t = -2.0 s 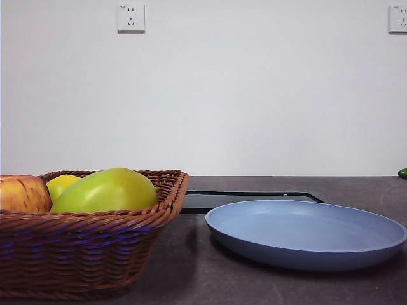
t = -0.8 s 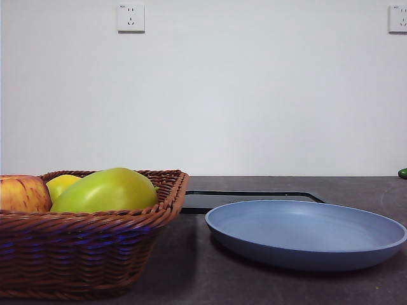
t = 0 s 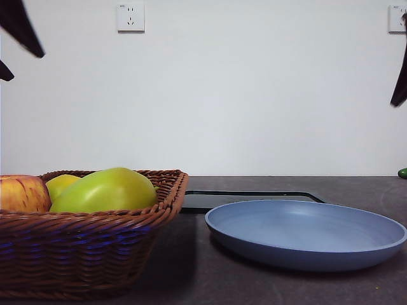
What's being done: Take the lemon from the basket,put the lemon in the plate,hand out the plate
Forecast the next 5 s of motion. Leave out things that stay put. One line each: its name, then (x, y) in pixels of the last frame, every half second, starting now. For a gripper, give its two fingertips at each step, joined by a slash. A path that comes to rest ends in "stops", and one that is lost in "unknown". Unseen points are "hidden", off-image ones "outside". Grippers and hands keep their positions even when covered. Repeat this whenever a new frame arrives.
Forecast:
yellow lemon: (66, 193) (66, 193) (66, 193) (66, 192) (68, 192) (85, 176) (161, 104) (241, 127) (258, 135) (262, 145) (241, 151)
blue plate: (307, 234) (306, 234) (305, 216) (306, 143) (308, 120) (310, 117) (312, 146) (307, 159) (304, 160) (303, 170) (264, 164)
left gripper: (43, 56)/(13, 78) (64, 44)/(23, 78) (68, 52)/(25, 85) (82, 96)/(33, 124) (96, 161)/(48, 176) (110, 171)/(71, 181) (184, 97)/(140, 111) (268, 127)/(219, 132) (287, 136)/(235, 140) (290, 65)/(236, 87) (240, 0)/(196, 3)
right gripper: (394, 105)/(406, 121) (367, 203)/(404, 220) (374, 214)/(383, 220) (377, 142)/(385, 149) (381, 119)/(388, 127) (383, 115)/(390, 123) (383, 141)/(390, 149) (379, 156)/(386, 163) (376, 157)/(384, 165) (375, 166)/(383, 173) (320, 162)/(325, 166)

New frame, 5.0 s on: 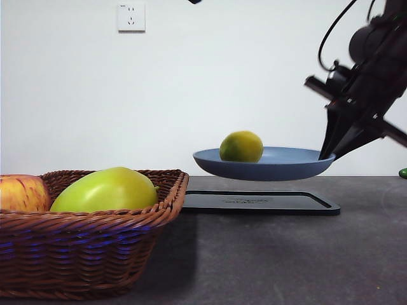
yellow lemon: (242, 149) (235, 179) stops
blue plate: (265, 163) (263, 192) stops
left gripper: (240, 0)/(196, 3) outside outside outside (175, 0)/(143, 7) outside outside outside outside outside outside
right gripper: (320, 161)/(326, 165) (312, 192)/(317, 196) (308, 163)/(324, 173) (332, 78)/(336, 79) outside outside outside outside outside outside outside

